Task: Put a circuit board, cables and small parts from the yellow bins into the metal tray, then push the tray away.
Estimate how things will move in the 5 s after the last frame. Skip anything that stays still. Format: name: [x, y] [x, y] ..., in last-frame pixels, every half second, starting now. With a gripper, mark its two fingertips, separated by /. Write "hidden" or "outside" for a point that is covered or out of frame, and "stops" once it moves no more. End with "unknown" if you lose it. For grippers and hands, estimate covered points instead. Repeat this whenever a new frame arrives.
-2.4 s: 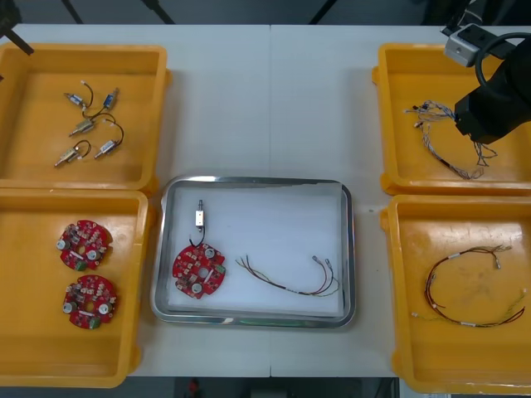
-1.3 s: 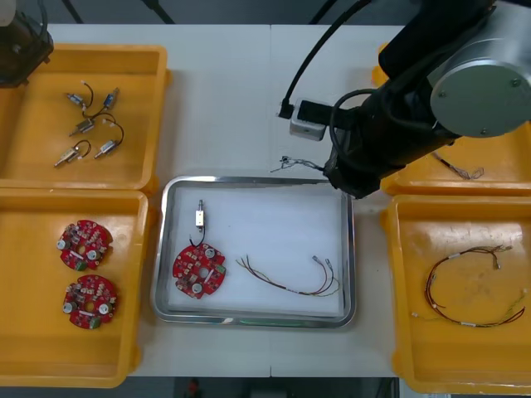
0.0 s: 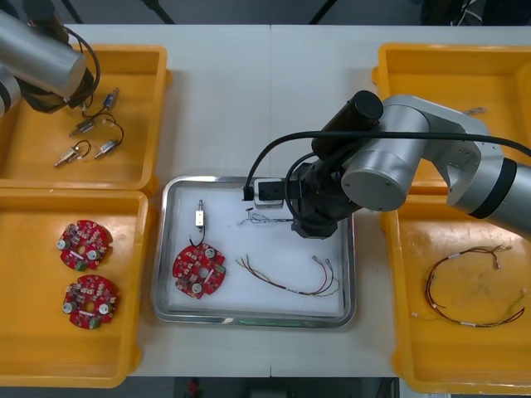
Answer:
left gripper: [69, 106]/[84, 91] [69, 106]/[84, 92] [70, 105]/[82, 94] [72, 104]/[79, 96] [68, 100]/[74, 92] [60, 92]/[67, 86] [79, 105]/[86, 98] [105, 124]/[113, 117] [138, 157]/[146, 151] [176, 187]/[185, 183] [194, 203]/[203, 200]
right gripper: [295, 227]/[295, 213] [318, 208]/[320, 192] [376, 162]/[376, 149] [443, 135]/[438, 125] [497, 149]/[494, 139] [508, 179]/[504, 168] [512, 198]/[508, 187] [514, 206]/[511, 195] stops

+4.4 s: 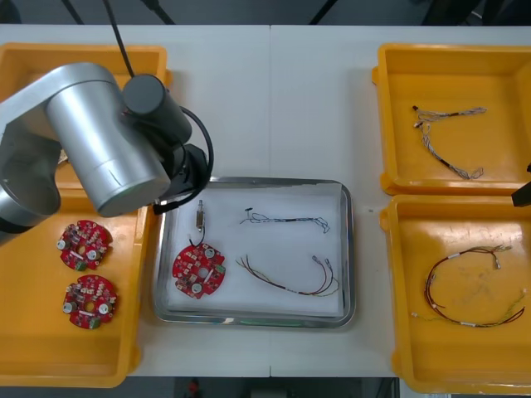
left gripper: [173, 184]/[181, 179] [190, 200]/[199, 197] [208, 216]/[217, 214] [210, 223]/[219, 222] [209, 226]/[223, 225] [204, 221]/[224, 220] [139, 199]/[157, 189] [72, 176]/[77, 164] [35, 189]/[37, 179] [22, 207]/[23, 197] [21, 219]/[22, 209]
right gripper: [514, 206]/[511, 195] [514, 206]/[511, 195] [514, 206]/[511, 195] [514, 206]/[511, 195] [514, 206]/[511, 195] [514, 206]/[511, 195] [514, 205]/[512, 194] [475, 216]/[471, 205] [406, 236]/[399, 226] [322, 272]/[318, 262] [277, 302]/[277, 294]

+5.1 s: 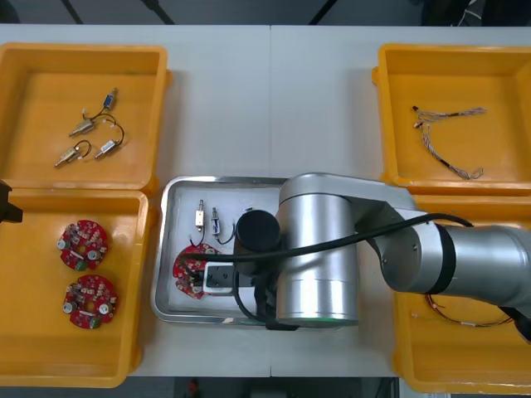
grey wire harness: [285, 220] [285, 220] [285, 220] [290, 196] [294, 172] [307, 129] [308, 90] [311, 61] [309, 50] [308, 50] hidden
small blue and silver solenoid: [218, 227] [218, 227] [218, 227] [224, 203] [230, 179] [245, 133] [248, 96] [254, 65] [252, 53] stops
metal tray: [254, 251] [254, 251] [254, 251] [259, 225] [264, 199] [276, 152] [281, 112] [284, 80] [281, 69] stops
round red circuit board: [199, 270] [199, 270] [199, 270] [205, 244] [211, 218] [224, 167] [231, 130] [237, 96] [234, 83] stops
small silver solenoid: [200, 221] [200, 221] [200, 221] [206, 197] [212, 174] [228, 127] [232, 92] [238, 61] [237, 48] stops
multicoloured wire harness: hidden [292, 280] [292, 280] [296, 254] [300, 227] [310, 180] [313, 137] hidden hidden hidden [311, 94]
right gripper: [270, 308]/[270, 299] [265, 321]/[265, 313] [267, 320]/[267, 313] [272, 292]/[272, 285] [276, 264]/[276, 257] [279, 210]/[279, 203] [284, 165]/[284, 158] [287, 131]/[287, 124] [286, 119]/[286, 112] [288, 117]/[287, 109] [300, 110]/[298, 101]

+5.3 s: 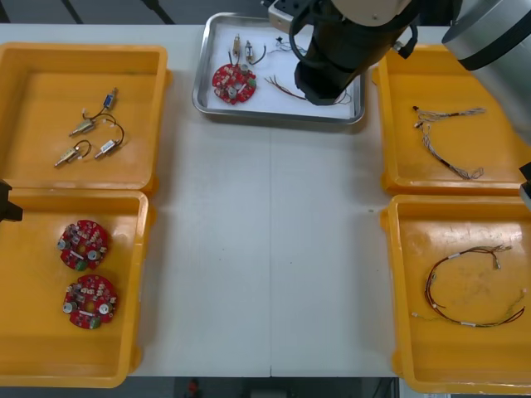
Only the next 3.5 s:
right gripper: [312, 101]/[309, 92] [377, 117]/[374, 107] [448, 141]/[445, 130] [502, 174]/[500, 163] [511, 203]/[509, 191] [506, 220]/[505, 209] stops

